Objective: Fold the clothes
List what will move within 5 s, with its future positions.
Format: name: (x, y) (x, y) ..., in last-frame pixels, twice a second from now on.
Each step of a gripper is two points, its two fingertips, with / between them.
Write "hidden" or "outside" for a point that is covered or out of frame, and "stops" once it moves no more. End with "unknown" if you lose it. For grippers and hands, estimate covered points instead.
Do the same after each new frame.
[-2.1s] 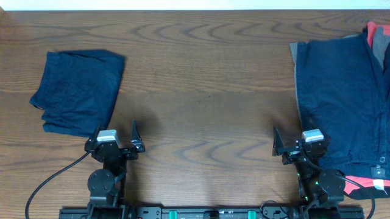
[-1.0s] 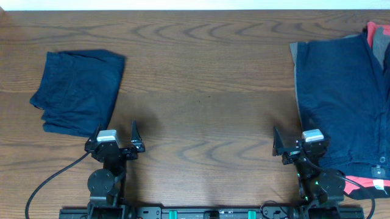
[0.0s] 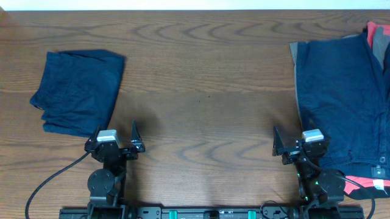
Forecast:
robot's left gripper: (102, 125)/(134, 122) (102, 125)/(134, 122) (102, 125)/(134, 122) (102, 125)/(134, 122) (111, 129)/(141, 126) (119, 139)/(149, 134) (123, 148)/(151, 139) stops
robot's right gripper: (275, 127)/(308, 120) (275, 127)/(308, 120) (275, 127)/(308, 120) (274, 127)/(308, 120) (273, 133)/(304, 129) (272, 130)/(302, 129) (311, 152)/(329, 160) (313, 155)/(326, 161) (308, 159)/(323, 165) (315, 162)/(315, 162) (302, 141)/(302, 141)

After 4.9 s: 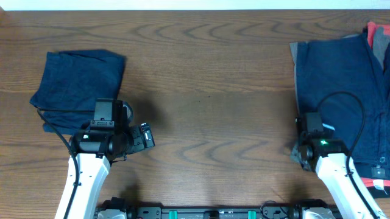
navy blue shorts: (346, 106) (346, 106) (346, 106) (346, 106) (346, 102) (344, 100) (343, 99) (338, 95) (285, 106) (268, 106) (268, 106)
red garment: (357, 119) (357, 119) (357, 119) (357, 119) (355, 118) (353, 117) (352, 117) stops
robot's left gripper: (123, 146)/(151, 137) (123, 146)/(151, 137) (123, 146)/(151, 137) (123, 146)/(152, 137) (123, 145)/(152, 136) (123, 145)/(152, 136) (123, 145)/(152, 136) (123, 145)/(152, 135) (124, 142)/(152, 133) (132, 137)/(159, 129) (155, 124)/(179, 117)
robot's right gripper: (310, 156)/(310, 156) (287, 130)/(298, 131) (302, 157)/(319, 163) (314, 161)/(321, 164) (313, 151)/(313, 151) (304, 133)/(305, 133) (303, 136)/(303, 136) (267, 93)/(267, 93) (204, 101)/(204, 101) (195, 128)/(219, 116) (282, 131)/(314, 140)

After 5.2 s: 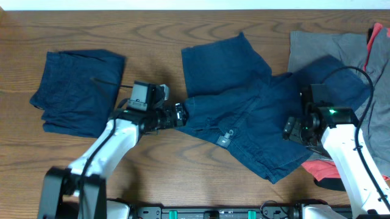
navy blue shorts: (268, 106) (259, 108) (230, 103) (196, 96) stops
grey shorts: (342, 99) (342, 99) (342, 99) (342, 99) (342, 100) (344, 100) (344, 100) (343, 100) (348, 101) (353, 103) (354, 105)
red garment: (350, 116) (350, 116) (350, 116) (350, 116) (352, 117) (355, 118) (354, 118) (353, 118) (359, 120) (364, 122) (365, 124)
robot's left gripper: (165, 119)/(188, 115) (178, 125)/(179, 125) (118, 94)/(123, 91) (134, 131)/(158, 119) (171, 140)/(188, 137) (166, 164)/(184, 161) (171, 166)/(192, 161) stops
robot's right gripper: (291, 136)/(322, 149) (292, 137)/(322, 151) (291, 137)/(321, 151) (291, 131)/(297, 134) (295, 151)/(303, 156) (318, 158)/(331, 172) (299, 118)/(315, 129) (287, 120)/(299, 125) (297, 108)/(311, 113) (313, 117)/(326, 131) (326, 120)/(340, 138)

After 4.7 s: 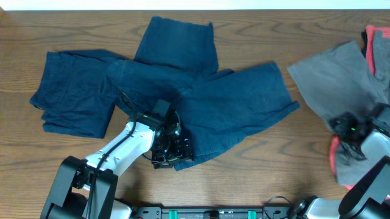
navy blue shorts: (196, 96) (196, 96) (196, 96) (196, 96) (196, 96) (195, 96) (194, 99) (192, 102) (192, 102) (194, 105) (202, 108)
robot's left gripper: (173, 166)/(194, 160) (172, 168)/(195, 160) (177, 176)/(198, 161) (180, 170)/(189, 158) (181, 172)/(190, 159) (179, 168)/(181, 164) (175, 168)/(175, 167) (168, 173)/(169, 172) (168, 173)/(169, 173) (158, 172)/(158, 172) (161, 170)/(162, 169)
robot's right gripper: (337, 126)/(349, 144) (308, 115)/(324, 131) (297, 125)/(317, 145) (299, 126)/(318, 149) (299, 128)/(318, 150) (299, 129)/(318, 151) (295, 128)/(314, 150) (282, 117)/(299, 138) (288, 128)/(288, 129) (293, 133)/(293, 133) (323, 119)/(323, 119)

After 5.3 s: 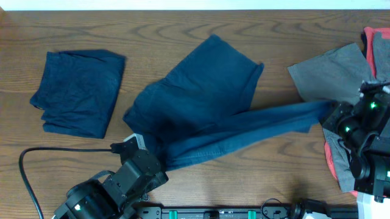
navy blue shorts: (206, 109) (202, 105) (198, 100) (194, 98) (192, 99) (191, 99) (190, 99) (202, 102) (220, 106) (225, 107) (225, 108)
robot's left gripper: (162, 165)/(163, 165) (144, 146)/(145, 146) (140, 130)/(140, 129) (131, 113)/(131, 113) (128, 113)/(128, 112) (117, 121)/(130, 95) (136, 130)/(157, 111) (136, 137)/(158, 119) (141, 139)/(164, 124) (148, 126)/(171, 114) (168, 115)/(170, 114)
robot's right gripper: (334, 103)/(334, 103) (294, 55)/(294, 55) (257, 48)/(257, 48) (243, 48)/(243, 48) (230, 45)/(252, 41) (266, 65)/(291, 69) (244, 80)/(263, 82) (256, 94)/(256, 94) (284, 108)/(292, 114) (286, 99)/(312, 113) (290, 95)/(311, 104)

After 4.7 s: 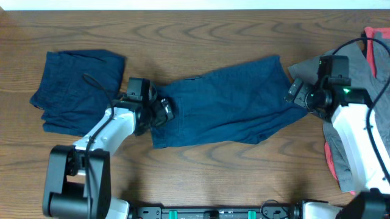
navy blue shorts: (225, 107) (225, 109) (213, 108) (193, 107) (190, 109) (194, 103) (204, 94) (213, 98) (215, 101) (218, 105) (217, 105)
robot's left gripper: (149, 125)/(172, 113) (169, 120)/(169, 119) (152, 118)/(152, 118) (148, 101)/(148, 100) (148, 99)/(148, 99) (148, 90)/(149, 89) (189, 72)/(190, 72) (217, 83)/(217, 83) (219, 93)/(221, 93) (220, 108)/(237, 103) (185, 86)/(202, 80)
robot's right gripper: (290, 93)/(318, 108) (287, 97)/(289, 97) (228, 109)/(228, 109) (172, 136)/(172, 136) (218, 103)/(218, 103) (242, 117)/(242, 117) (232, 122)/(232, 122) (229, 126)/(229, 126) (233, 133)/(235, 133) (265, 105)/(279, 107) (251, 111)/(260, 111)

